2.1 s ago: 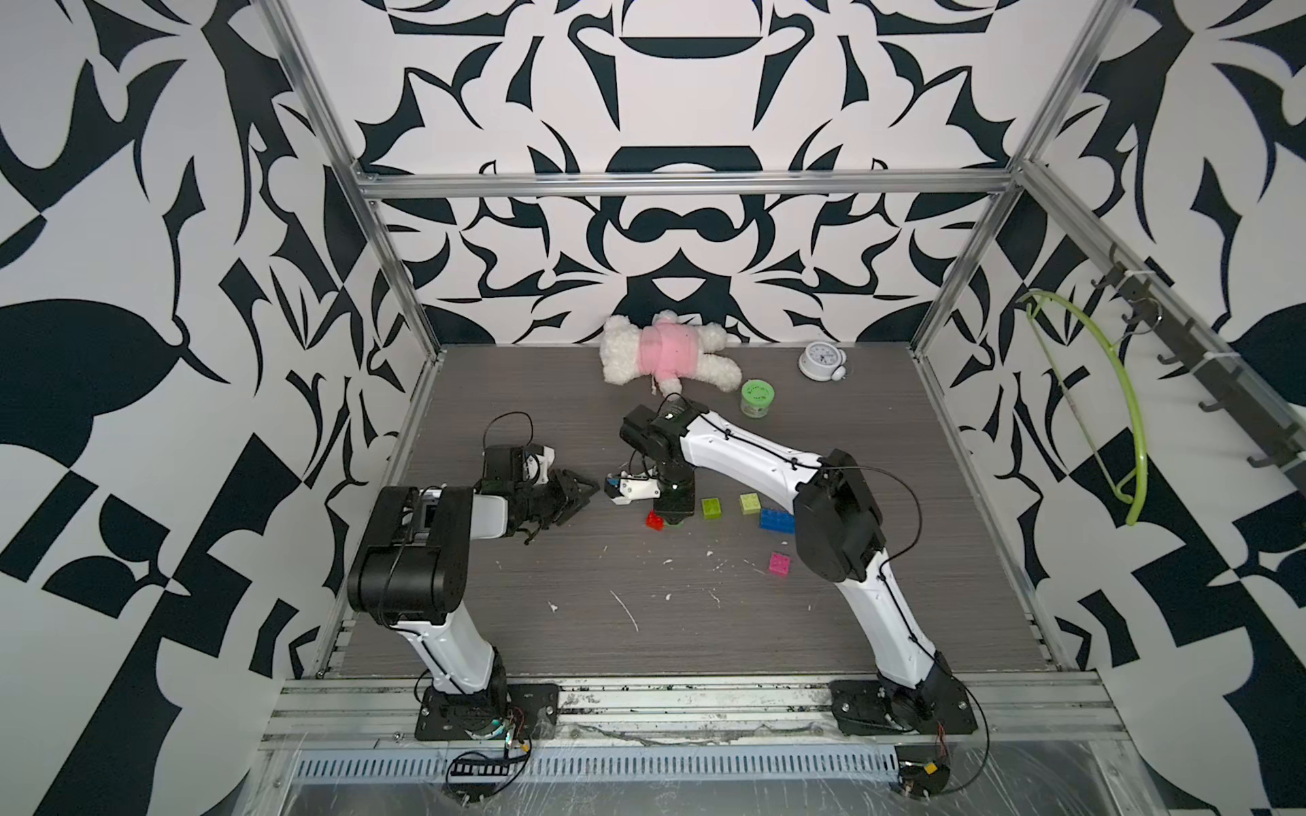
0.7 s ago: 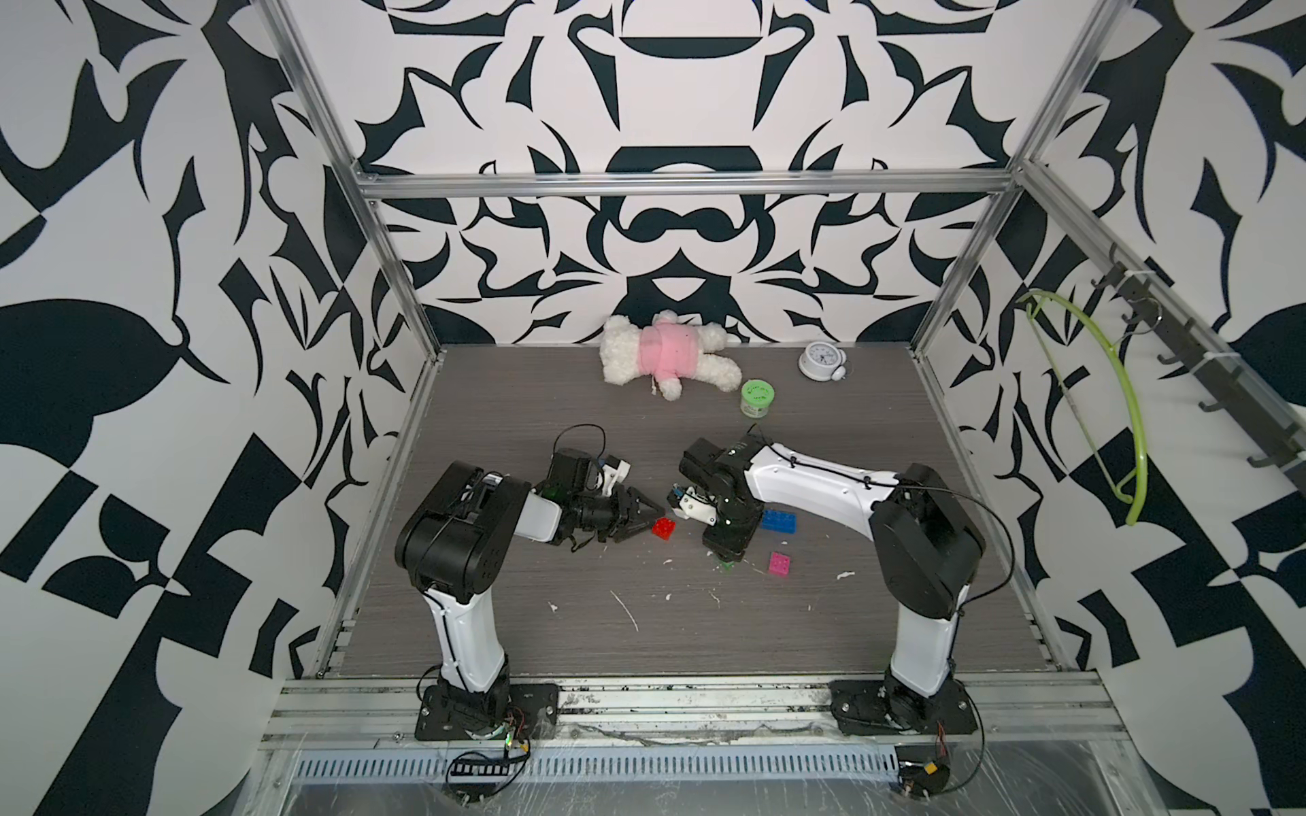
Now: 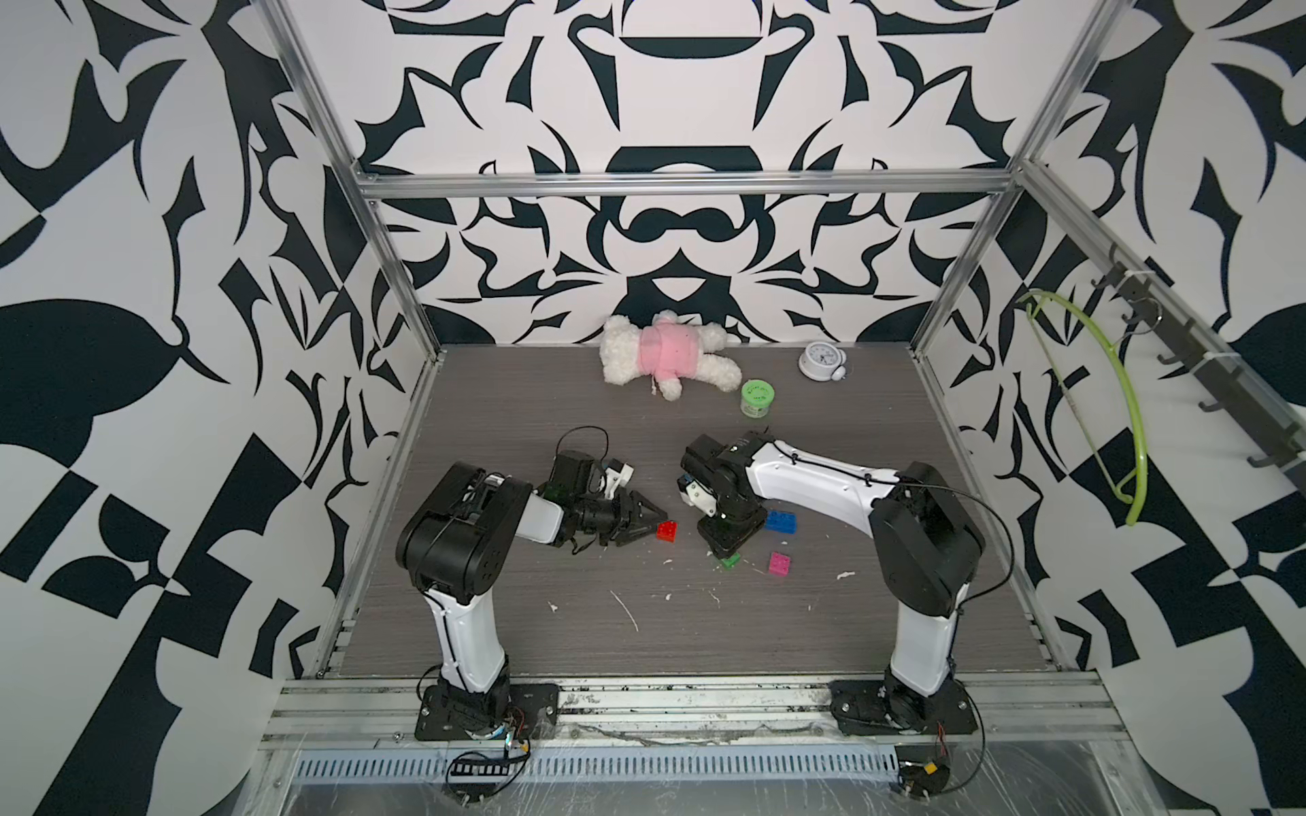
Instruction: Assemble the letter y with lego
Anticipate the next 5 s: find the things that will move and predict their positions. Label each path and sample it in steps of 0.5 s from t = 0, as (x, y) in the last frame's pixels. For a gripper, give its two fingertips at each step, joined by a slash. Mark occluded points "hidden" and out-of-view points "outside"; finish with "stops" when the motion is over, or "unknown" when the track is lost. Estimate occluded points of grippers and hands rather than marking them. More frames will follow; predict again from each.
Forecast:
dark green lego brick: (728, 559) (728, 559) hidden hidden hidden hidden hidden hidden (673, 532) stops
left gripper: (667, 516)/(657, 530) (667, 516)/(657, 530) (661, 511)/(649, 526) (645, 507)/(636, 521) (626, 500)/(621, 514) stops
right gripper: (720, 557)/(737, 553) (718, 563)/(737, 557) (713, 549)/(730, 546) (692, 540)/(709, 538) (671, 534)/(689, 533) (666, 536)/(686, 536) (664, 538)/(684, 538) (663, 532)/(684, 533) (663, 525)/(686, 527) (692, 498)/(718, 495) (700, 502)/(728, 497)

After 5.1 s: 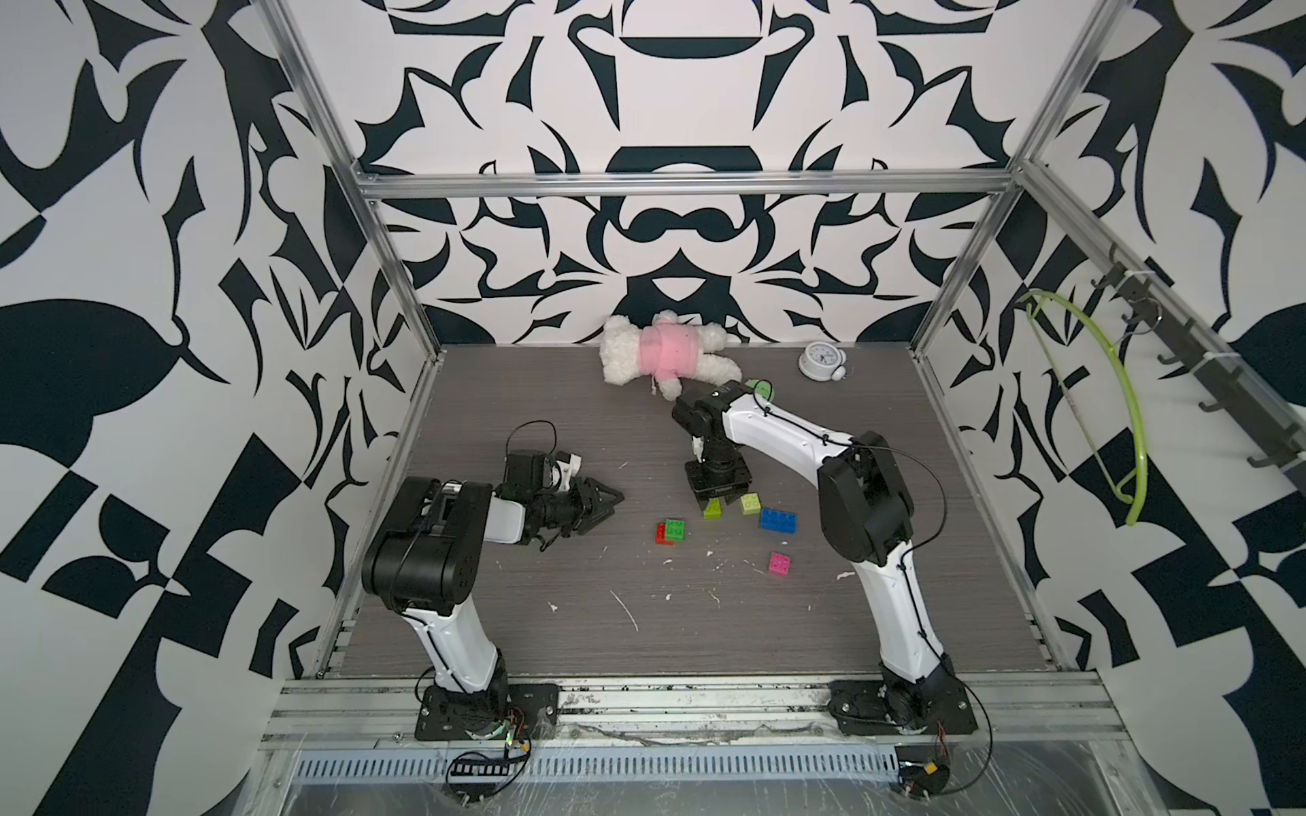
left gripper: (624, 496)/(614, 510) (624, 496)/(614, 510) (624, 496)/(614, 510) (628, 498)/(619, 512) (634, 501)/(625, 516) (644, 506)/(635, 520) (658, 513)/(650, 527) stops
right gripper: (700, 504)/(728, 500) (702, 507)/(727, 502) (704, 509)/(725, 504) (695, 520)/(715, 515) (684, 532)/(702, 530) stops

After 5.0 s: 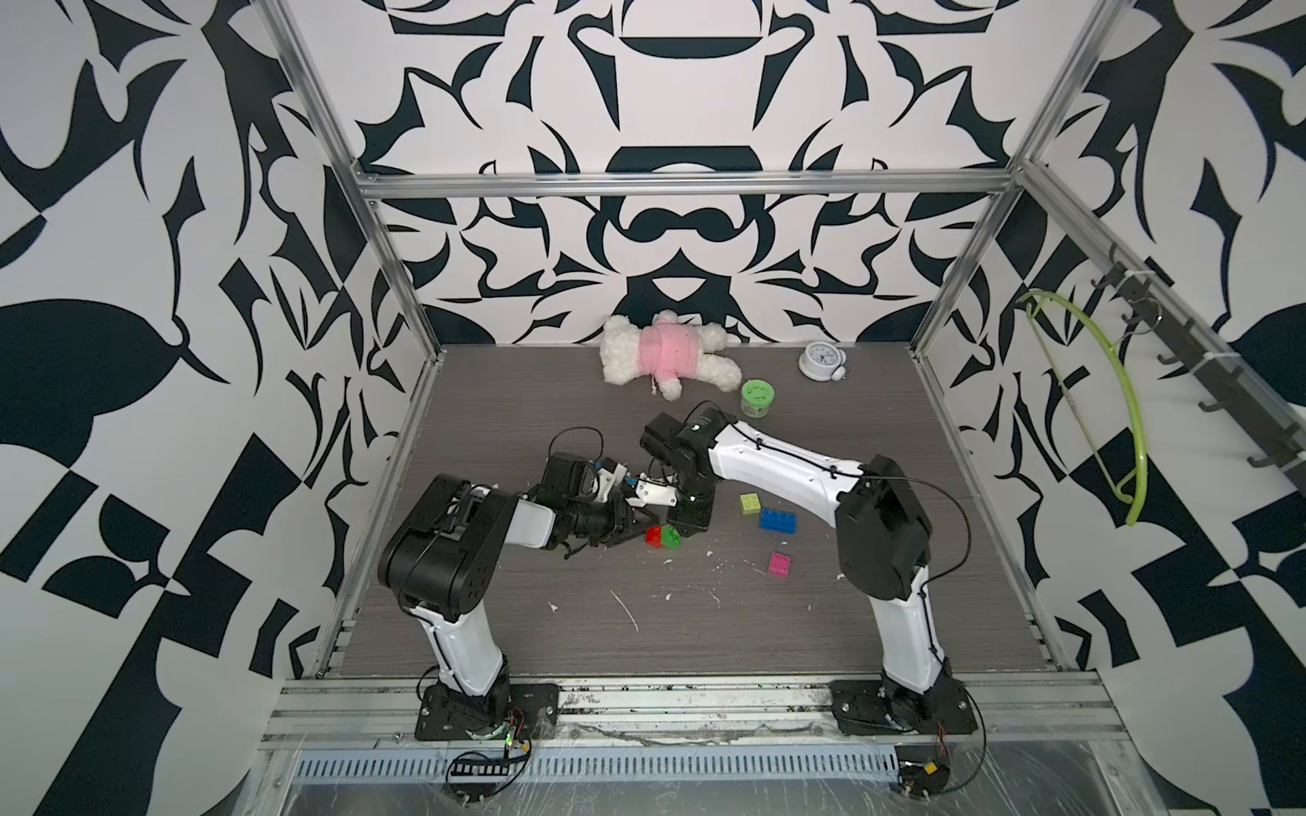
left gripper: (659, 520)/(649, 532) (659, 523)/(648, 534) (658, 526)/(646, 536) (655, 526)/(645, 537) (647, 528)/(636, 538) (645, 528)/(635, 539) (628, 518)/(618, 528) (614, 507)/(604, 519) (604, 500)/(594, 512) (594, 493)/(584, 505) (590, 493)/(580, 506)
right gripper: (680, 534)/(698, 532) (682, 533)/(702, 534) (685, 535)/(705, 537) (686, 534)/(706, 537) (691, 526)/(709, 528) (685, 516)/(707, 521) (654, 533)/(681, 534) (642, 534)/(669, 534) (641, 530)/(667, 532) stops

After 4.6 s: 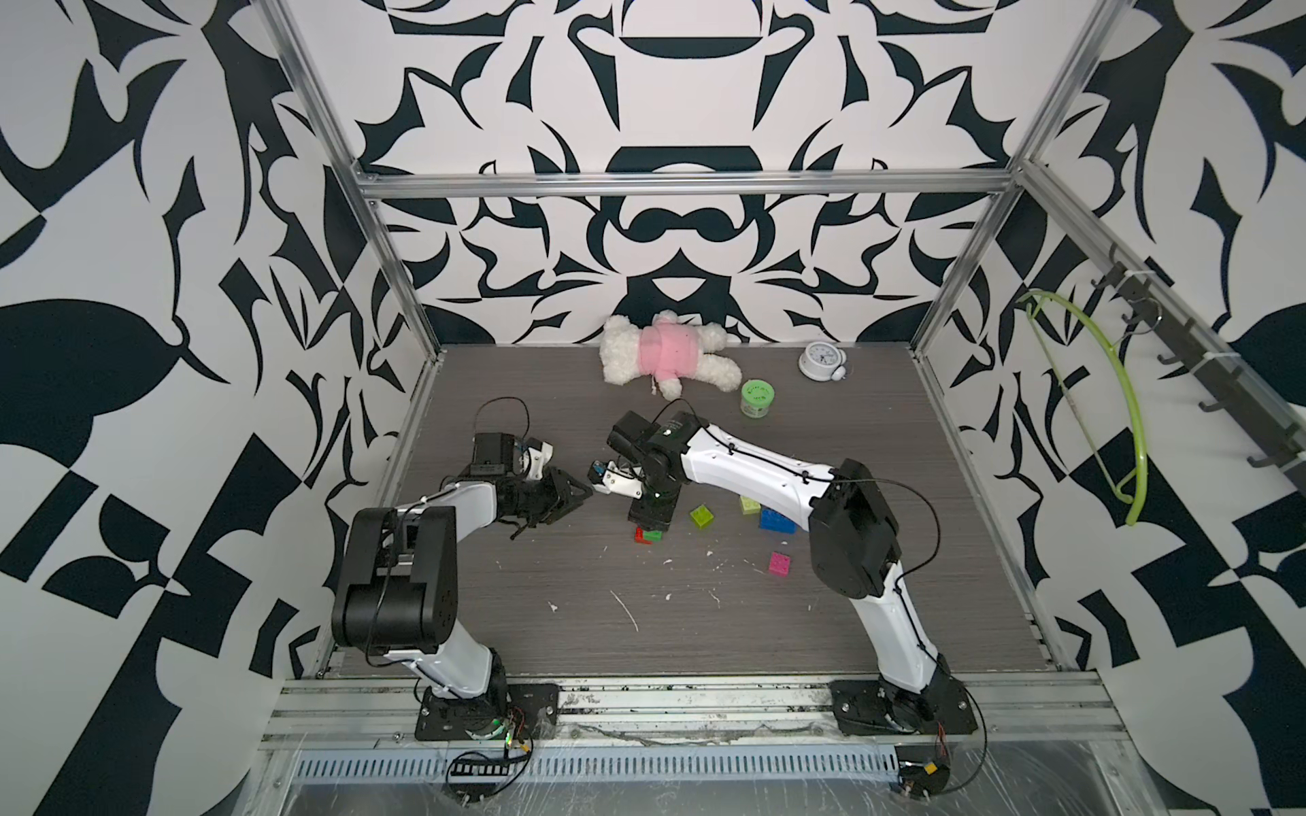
left gripper: (592, 492)/(582, 504) (590, 494)/(579, 506) (590, 494)/(579, 506) (590, 494)/(579, 506) (590, 494)/(579, 506) (590, 494)/(579, 506) (611, 487)/(601, 499) (614, 475)/(603, 488) (579, 468)/(567, 482) stops
right gripper: (639, 526)/(665, 530) (633, 534)/(657, 539) (635, 537)/(655, 543) (635, 536)/(655, 541) (635, 535)/(655, 540) (635, 534)/(655, 539) (655, 511)/(681, 519) (665, 517)/(687, 526) (639, 522)/(660, 531) stops

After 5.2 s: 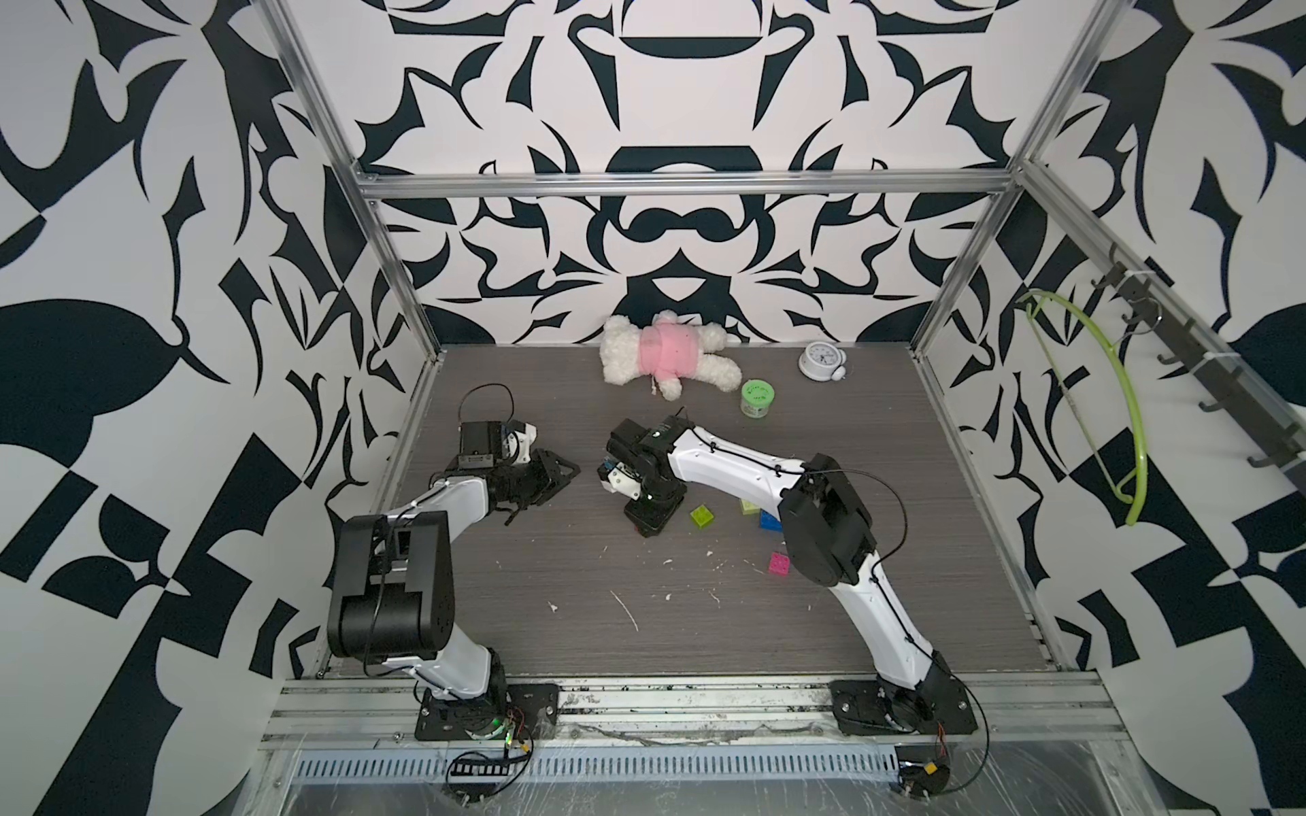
red lego brick: hidden hidden hidden hidden hidden hidden (794, 510) (792, 509) (792, 508) hidden (694, 510)
lime green lego brick: (702, 516) (702, 516) (702, 516) (702, 516) hidden hidden hidden hidden (655, 522) (646, 534) (647, 535)
left gripper: (579, 469)/(567, 483) (579, 469)/(567, 483) (656, 462)/(644, 473) (718, 493)/(702, 502) (724, 513)/(707, 522) (712, 520)/(698, 530) (712, 518)/(698, 528) (689, 519)/(670, 519) (668, 525)/(644, 522) (660, 534)/(634, 535) (635, 518)/(610, 530)
right gripper: (639, 530)/(655, 534) (639, 528)/(655, 534) (721, 505)/(738, 510) (781, 509)/(798, 515) (798, 515)/(813, 524) (796, 518)/(810, 526) (794, 520)/(810, 528) (792, 519)/(809, 527) (783, 521)/(799, 529) (764, 519)/(780, 527) (725, 515)/(744, 522)

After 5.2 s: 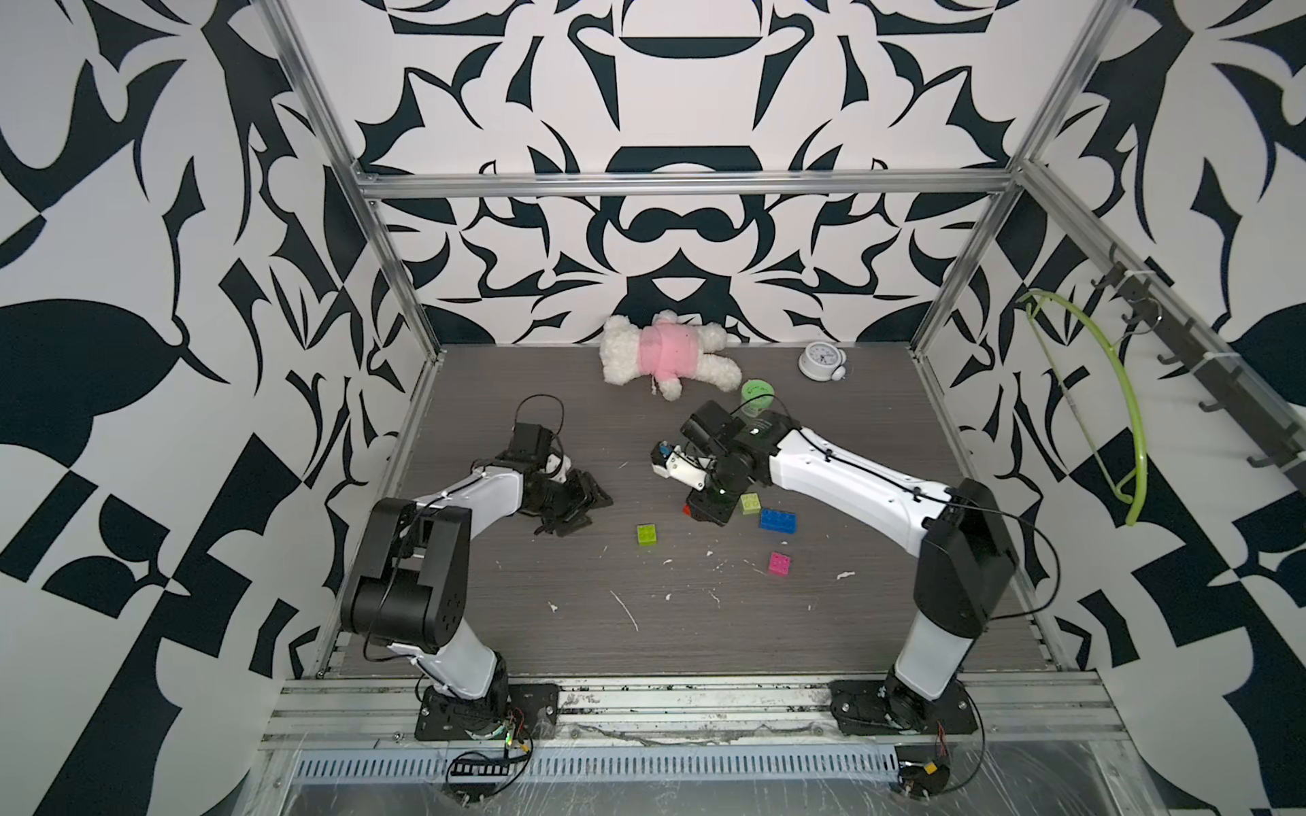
red lego brick: (694, 510) (663, 543) hidden hidden hidden hidden hidden hidden hidden hidden hidden
left gripper: (612, 502)/(590, 522) (610, 518)/(598, 534) (594, 508)/(584, 524) (596, 510)/(584, 526) (596, 510)/(584, 526) (596, 510)/(584, 526) (599, 513)/(588, 529) (609, 518)/(598, 534) (623, 526)/(610, 541) stops
right gripper: (700, 518)/(720, 524) (663, 549)/(682, 547) (649, 537)/(669, 534) (647, 538)/(667, 538) (645, 539)/(665, 539) (643, 540)/(664, 540) (643, 541)/(663, 541) (643, 541)/(663, 541) (653, 545)/(674, 545) stops

